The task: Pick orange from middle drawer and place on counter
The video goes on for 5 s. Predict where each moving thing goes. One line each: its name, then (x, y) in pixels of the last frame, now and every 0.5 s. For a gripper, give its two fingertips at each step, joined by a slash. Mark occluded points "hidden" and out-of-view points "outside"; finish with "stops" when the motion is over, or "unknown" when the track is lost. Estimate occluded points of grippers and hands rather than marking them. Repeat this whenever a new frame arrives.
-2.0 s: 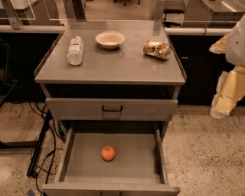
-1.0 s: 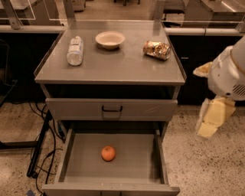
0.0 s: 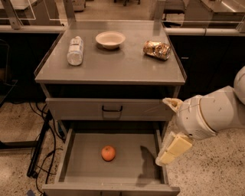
robot gripper: (159, 163)/(163, 100) (155, 163)/(159, 102) (143, 164)/(148, 108) (136, 164)/(143, 113) (130, 163)/(138, 118) (124, 163)/(134, 122) (120, 165)/(130, 124) (113, 169)/(124, 130) (109, 170)/(120, 135) (106, 171)/(118, 139) (105, 171)/(116, 141)

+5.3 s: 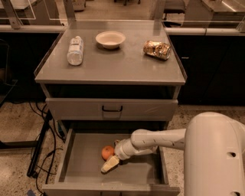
orange: (108, 153) (108, 154) (106, 155) (107, 153) (108, 150) (110, 148) (113, 145) (114, 145) (116, 146) (111, 143) (109, 133)
robot gripper: (103, 170)/(116, 142) (103, 167)/(113, 144) (104, 162)/(111, 147) (105, 160)/(112, 145) (106, 158)/(112, 142) (108, 155)/(114, 140) (110, 153)/(117, 136) (110, 154)/(117, 136) (111, 158)/(120, 135) (105, 157)/(115, 131) (104, 146)/(114, 119)

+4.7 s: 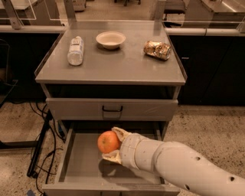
orange: (109, 142) (110, 128) (110, 113) (112, 95) (115, 69) (116, 55) (114, 49) (111, 46) (116, 46) (120, 50) (122, 54)
robot gripper: (103, 156)/(113, 129) (104, 141)/(114, 115) (105, 126)/(114, 100) (107, 107)/(116, 82) (109, 81)/(121, 58) (110, 66)/(124, 44) (108, 60)/(122, 39) (105, 56)/(119, 36) (109, 56)/(124, 38) (114, 59)/(127, 42) (116, 62)/(129, 47)

